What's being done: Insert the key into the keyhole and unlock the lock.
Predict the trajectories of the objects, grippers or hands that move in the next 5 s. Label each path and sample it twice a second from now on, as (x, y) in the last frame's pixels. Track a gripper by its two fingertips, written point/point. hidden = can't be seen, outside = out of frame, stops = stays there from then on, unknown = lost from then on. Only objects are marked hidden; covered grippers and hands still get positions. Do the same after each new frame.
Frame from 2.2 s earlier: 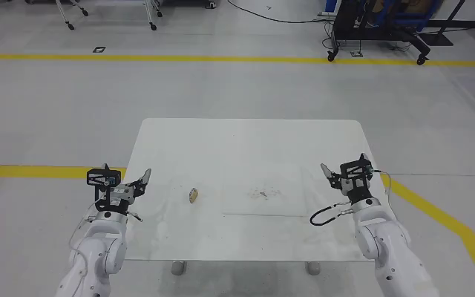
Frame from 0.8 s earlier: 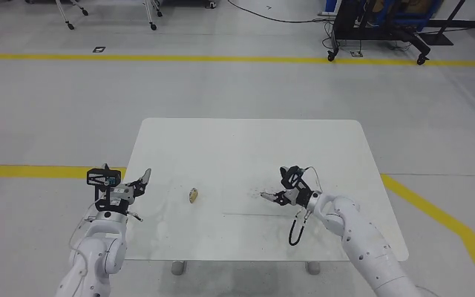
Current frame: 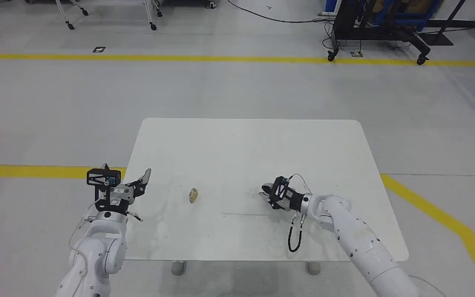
small silver key: (263, 195) (264, 194) (267, 180) (277, 170) (277, 170) (274, 172) (268, 171) (264, 168) (254, 170) (245, 173) (242, 173)
robot's left gripper: (109, 165)/(156, 171) (109, 165)/(156, 171) (109, 165)/(156, 171) (109, 165)/(156, 171) (159, 175)/(193, 181) (190, 172)/(209, 170) (217, 163)/(215, 162) (221, 163)/(219, 161) (235, 171)/(234, 172) (241, 179)/(244, 181) (242, 179)/(245, 179)
robot's right gripper: (259, 195)/(262, 187) (261, 191)/(261, 191) (265, 177)/(265, 177) (278, 166)/(278, 165) (278, 166)/(278, 165) (278, 166)/(278, 165) (271, 162)/(271, 162) (270, 162)/(270, 162) (253, 165)/(253, 165) (250, 165)/(250, 165) (247, 166)/(247, 165)

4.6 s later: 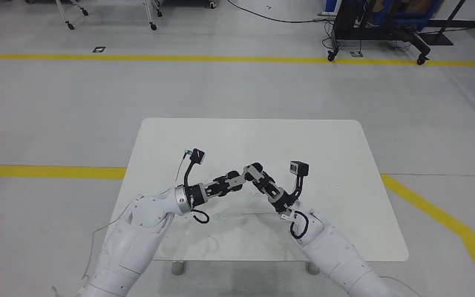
small silver key: (243, 174) (241, 173) (240, 173) (240, 172) (240, 172) (239, 171) (238, 170) (242, 181) (246, 192) (248, 198) (249, 199)
robot's left gripper: (242, 179)/(245, 179) (242, 179)/(244, 178) (242, 176)/(242, 176) (238, 172)/(238, 172) (237, 172)/(239, 171) (238, 171)/(238, 171) (238, 171)/(238, 171) (237, 169)/(237, 169) (246, 193)/(246, 193) (248, 201)/(248, 201) (248, 200)/(248, 200)
robot's right gripper: (248, 166)/(248, 166) (246, 166)/(246, 166) (245, 167)/(244, 167) (244, 167)/(244, 167) (244, 167)/(244, 167) (243, 168)/(243, 168) (249, 169)/(242, 166) (258, 170)/(247, 165) (254, 200)/(255, 177) (249, 196)/(249, 189) (251, 197)/(250, 192)

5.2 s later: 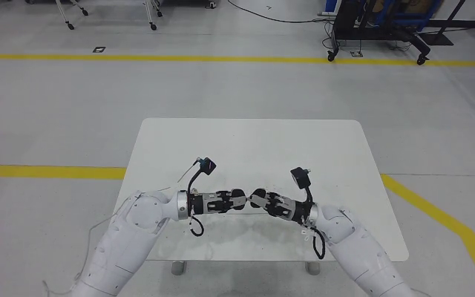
small silver key: (249, 198) (249, 197) (257, 190) (266, 184) stops
brass padlock: (193, 195) (193, 195) (193, 195) (193, 195) (193, 195) (193, 195) (193, 195) (192, 194) (191, 194) (197, 186) (209, 170)
robot's left gripper: (248, 200)/(248, 200) (246, 195)/(248, 196) (236, 189)/(246, 201) (199, 173)/(215, 194) (173, 194)/(194, 227) (183, 191)/(195, 205) (190, 191)/(198, 200) (194, 193)/(198, 197) (193, 192)/(194, 192) (193, 184)/(193, 184) (211, 166)/(211, 166)
robot's right gripper: (250, 197)/(250, 197) (253, 197)/(253, 197) (271, 183)/(271, 183) stops

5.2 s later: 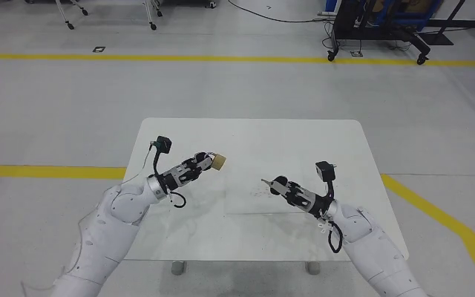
small silver key: (267, 183) (260, 176) (249, 171) (244, 169) (236, 172) (243, 165) (240, 166) (235, 170) (230, 174) (232, 172) (238, 168)
brass padlock: (216, 161) (220, 163) (233, 180) (239, 189) (234, 187) (231, 183) (229, 181) (228, 178) (225, 177) (221, 178) (222, 174)
robot's left gripper: (213, 159)/(213, 159) (216, 160)/(216, 160) (231, 176)/(231, 176) (237, 186)/(237, 186) (231, 179)/(231, 179) (229, 177)/(228, 177) (217, 164)/(216, 163) (223, 166)/(223, 165) (228, 169)/(227, 168) stops
robot's right gripper: (271, 183)/(271, 183) (265, 177)/(265, 177) (250, 173)/(250, 173) (249, 169)/(249, 169) (240, 173)/(240, 173) (242, 169)/(242, 169) (236, 175)/(236, 175) (229, 176)/(229, 176) (231, 174)/(231, 174) (234, 172)/(234, 172) (241, 170)/(241, 170)

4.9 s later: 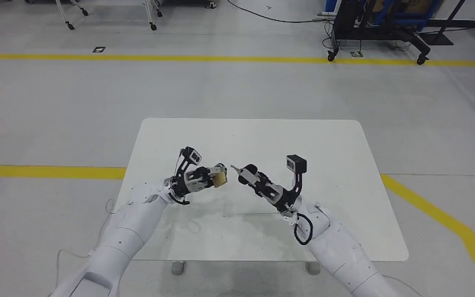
small silver key: (236, 169) (243, 162) (239, 166) (241, 164) (242, 164) (243, 164) (243, 164) (243, 165) (243, 165) stops
brass padlock: (220, 177) (232, 165) (230, 156) (232, 155) (232, 155) (232, 155) (233, 156) (233, 156) stops
robot's left gripper: (227, 168)/(227, 168) (237, 157)/(237, 157) (234, 149)/(234, 148) (234, 147)/(233, 147) (234, 148)/(234, 148) (234, 147)/(234, 147) (235, 148)/(235, 148) (233, 147)/(233, 146) (235, 148)/(235, 148) (236, 149)/(236, 149) (239, 151)/(239, 151)
robot's right gripper: (241, 170)/(241, 170) (247, 162)/(247, 162) (239, 166)/(240, 166) (244, 164)/(244, 165) (245, 164)/(245, 164) (245, 164)/(245, 164) (247, 163)/(247, 163) (245, 165)/(246, 165) stops

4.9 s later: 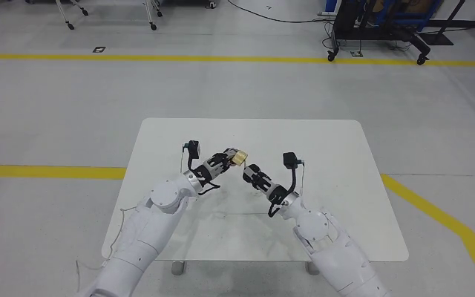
small silver key: (245, 166) (239, 181) (243, 184) (244, 183) (245, 182) (246, 182) (247, 181) (249, 180) (242, 171) (238, 163) (239, 164)
brass padlock: (237, 157) (232, 157) (237, 166) (238, 168) (239, 169) (240, 171) (242, 172) (243, 173) (237, 164) (233, 156) (234, 156)
robot's left gripper: (238, 151)/(238, 150) (235, 148)/(235, 148) (241, 159)/(241, 159) (243, 161)/(243, 161) (244, 162)/(244, 162) (245, 163)/(245, 163) (246, 165)/(246, 165) (247, 166)/(247, 166) (241, 156)/(241, 156) (235, 146)/(235, 145) (238, 147)/(238, 147)
robot's right gripper: (245, 168)/(245, 168) (239, 182)/(239, 182) (243, 187)/(243, 187) (243, 188)/(243, 188) (246, 186)/(246, 186) (247, 186)/(247, 186) (249, 185)/(249, 185) (249, 181)/(249, 181) (248, 170)/(256, 174) (253, 167)/(250, 176) (241, 167)/(239, 170)

